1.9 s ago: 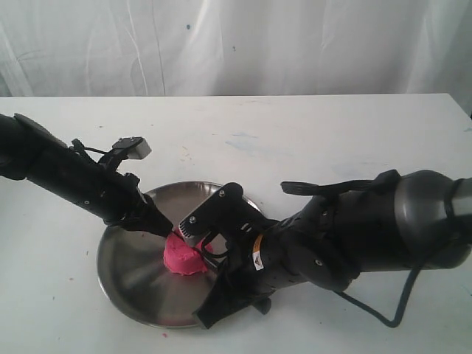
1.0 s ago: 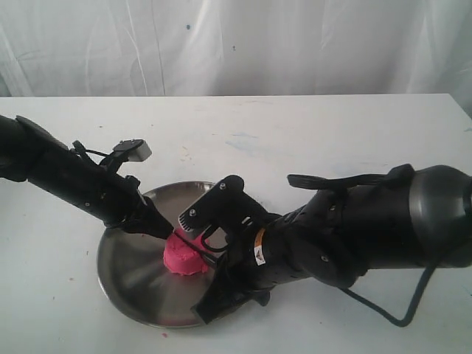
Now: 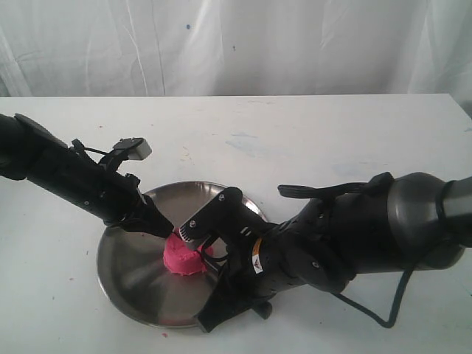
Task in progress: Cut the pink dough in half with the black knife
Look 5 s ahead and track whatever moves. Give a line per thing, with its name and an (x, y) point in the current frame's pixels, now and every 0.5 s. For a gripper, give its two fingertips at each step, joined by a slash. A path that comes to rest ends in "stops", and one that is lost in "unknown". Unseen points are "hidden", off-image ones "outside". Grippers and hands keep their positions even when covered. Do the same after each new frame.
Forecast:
black knife: (219, 271) (219, 269) (218, 266) (218, 265) (218, 265) (218, 265) (218, 265) (219, 266) (221, 270) (229, 275) (243, 278)
robot's left gripper: (169, 233)/(172, 234) (169, 233)/(172, 234) (169, 234)/(172, 234) (159, 227)/(162, 227) (161, 222)/(164, 222) (160, 225)/(163, 226) (165, 221)/(168, 221) (175, 231)/(178, 231) (169, 215)/(172, 216) (163, 211)/(167, 211) (163, 211)/(167, 211)
robot's right gripper: (223, 291)/(232, 281) (222, 290)/(231, 281) (221, 281)/(230, 272) (223, 282)/(232, 273) (223, 282)/(232, 273) (223, 282)/(232, 273) (223, 282)/(232, 273) (223, 283)/(232, 273) (227, 289)/(236, 280) (237, 298)/(246, 288) (255, 299)/(263, 288)

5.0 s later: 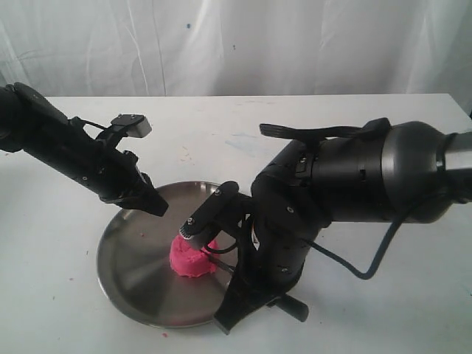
pink dough: (193, 254) (183, 266) (187, 263) (187, 262) (187, 262) (186, 263) (187, 262) (191, 259) stops
black knife: (243, 278) (241, 289) (257, 295) (266, 292) (263, 294) (258, 297) (263, 280) (266, 268) (261, 252) (254, 235) (246, 242)
robot's left gripper: (163, 211)/(167, 211) (163, 211)/(167, 211) (163, 211)/(167, 211) (164, 209)/(168, 210) (164, 209)/(168, 210) (164, 209)/(168, 210) (164, 209)/(168, 210) (163, 186)/(166, 187) (125, 133)/(129, 134) (97, 151)/(102, 152) (94, 160)/(99, 161)
robot's right gripper: (255, 299)/(263, 288) (251, 315)/(260, 304) (282, 323)/(289, 310) (290, 318)/(297, 305) (295, 309)/(301, 296) (279, 324)/(285, 311) (283, 301)/(290, 288) (286, 289)/(292, 277) (268, 234)/(280, 231) (251, 243)/(262, 247) (232, 255)/(242, 259)

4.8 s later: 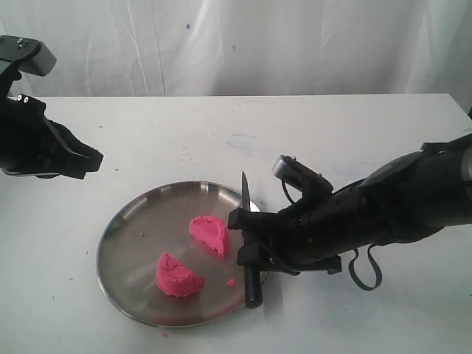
black knife: (249, 242) (241, 243) (234, 244) stops
robot's left gripper: (94, 160)/(99, 161) (95, 159)/(100, 161) (95, 158)/(100, 159) (95, 159)/(100, 160) (95, 159)/(100, 160) (95, 159)/(100, 159) (95, 159)/(100, 159) (81, 143)/(87, 144) outside outside outside
robot's right gripper: (238, 260)/(248, 264) (229, 254)/(239, 259) (223, 248)/(242, 257) (271, 163)/(272, 163) (469, 75)/(469, 75) (453, 239)/(453, 239) (457, 283)/(457, 283) stops

